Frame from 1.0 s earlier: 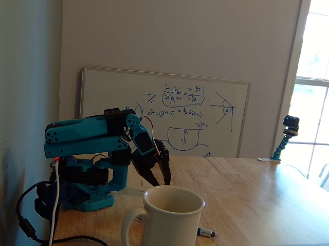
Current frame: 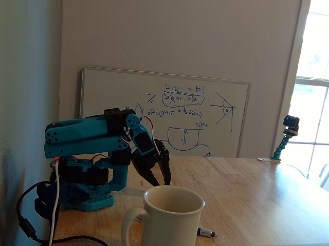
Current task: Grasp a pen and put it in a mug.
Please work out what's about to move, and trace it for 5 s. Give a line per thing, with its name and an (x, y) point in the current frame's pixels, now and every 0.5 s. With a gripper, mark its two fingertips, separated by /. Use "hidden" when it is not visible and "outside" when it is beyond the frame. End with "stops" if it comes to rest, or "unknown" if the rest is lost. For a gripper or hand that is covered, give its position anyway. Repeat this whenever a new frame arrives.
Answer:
blue and silver pen: (175, 226) (175, 226) (175, 226) (175, 226) (175, 226) (177, 223) (186, 207) (193, 189) (192, 165) (191, 140) (184, 144)
black robot gripper: (159, 188)/(168, 186) (176, 184)/(181, 182) (192, 181)/(195, 179) (185, 205)/(191, 198) (169, 223)/(177, 214) (173, 224)/(178, 218) (185, 208)/(189, 204) (195, 190)/(198, 187) (193, 164)/(197, 162) (191, 138)/(196, 137) (184, 143)/(190, 142)

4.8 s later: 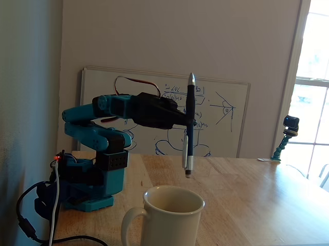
blue and silver pen: (190, 125) (175, 173) (177, 206) (185, 214) stops
black robot gripper: (190, 123)/(195, 122) (175, 174)/(181, 172) (177, 177)/(192, 174) (207, 160)/(214, 152) (213, 157)/(217, 149) (190, 166)/(195, 161) (166, 180)/(171, 177) (161, 186)/(165, 183) (160, 187)/(165, 185) stops

